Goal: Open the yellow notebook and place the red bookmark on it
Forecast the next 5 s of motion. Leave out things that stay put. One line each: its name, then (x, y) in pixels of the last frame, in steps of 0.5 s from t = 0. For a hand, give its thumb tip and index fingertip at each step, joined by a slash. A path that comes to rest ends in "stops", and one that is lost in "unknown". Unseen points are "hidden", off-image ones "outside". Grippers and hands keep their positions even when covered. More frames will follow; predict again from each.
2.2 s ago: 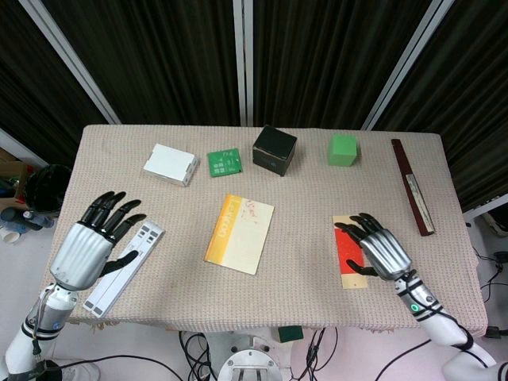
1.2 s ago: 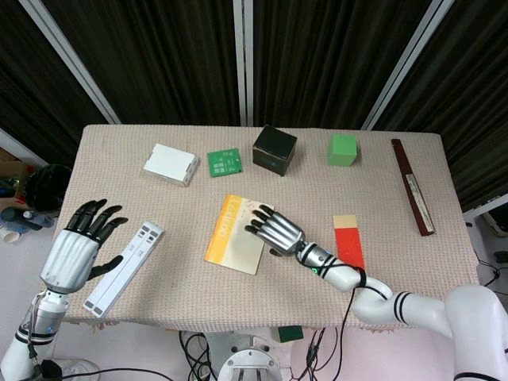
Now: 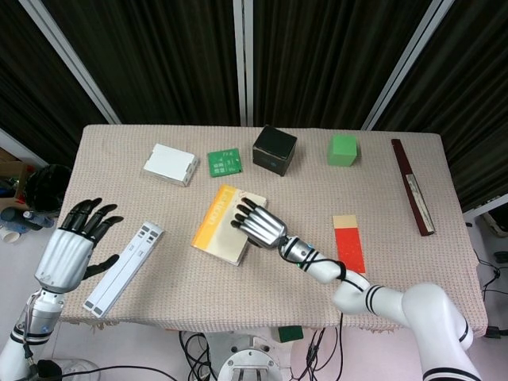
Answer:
yellow notebook: (229, 225) (231, 225) (251, 231) (284, 245) (284, 251) (261, 249) (250, 249) stops
left robot hand: (118, 256)/(123, 218) (117, 256)/(121, 217) (122, 254)/(127, 215) (130, 252)/(136, 214) (126, 253)/(132, 214) (124, 252)/(129, 214) (126, 252)/(132, 214) (128, 255)/(134, 216) stops
right robot hand: (247, 239)/(231, 223) (241, 232)/(227, 218) (257, 234)/(245, 224) (281, 245)/(268, 239) (261, 250)/(249, 247) (222, 250)/(205, 247) (214, 245)/(190, 240) (240, 241)/(216, 230) (248, 247)/(224, 235) (254, 253)/(230, 242) (269, 256)/(247, 245)

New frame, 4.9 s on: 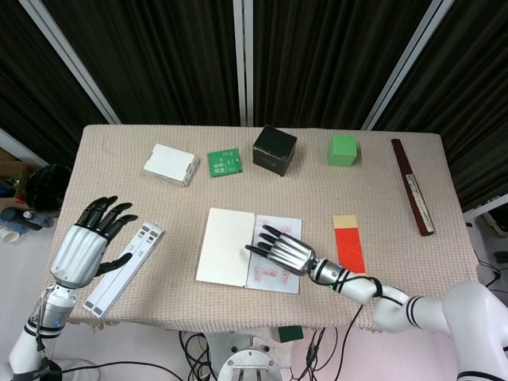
red bookmark with tan ends: (349, 252) (349, 252) (349, 252) (349, 252) (344, 247) (331, 240) (331, 240) (331, 240) (340, 242) (333, 237) (285, 249)
right robot hand: (268, 257)/(245, 247) (277, 251)/(252, 236) (328, 255)/(310, 242) (350, 256)/(333, 244) (341, 255)/(323, 242) (327, 249)/(309, 237) (330, 248)/(313, 239) (329, 245)/(314, 240) (333, 245)/(319, 241) (328, 241)/(314, 236) (280, 253)/(265, 250)

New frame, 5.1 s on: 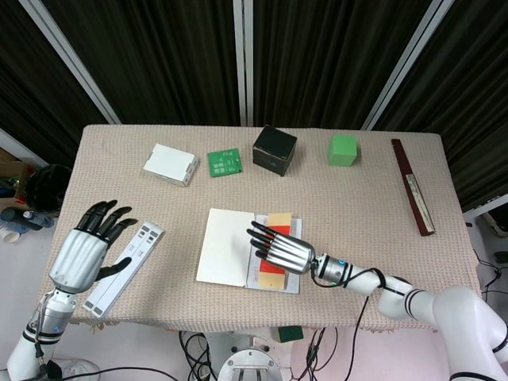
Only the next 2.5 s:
red bookmark with tan ends: (275, 251) (266, 252) stops
right robot hand: (270, 256)/(256, 253) (261, 258)/(247, 254) (260, 257)/(245, 251) (256, 257)/(233, 248) stops

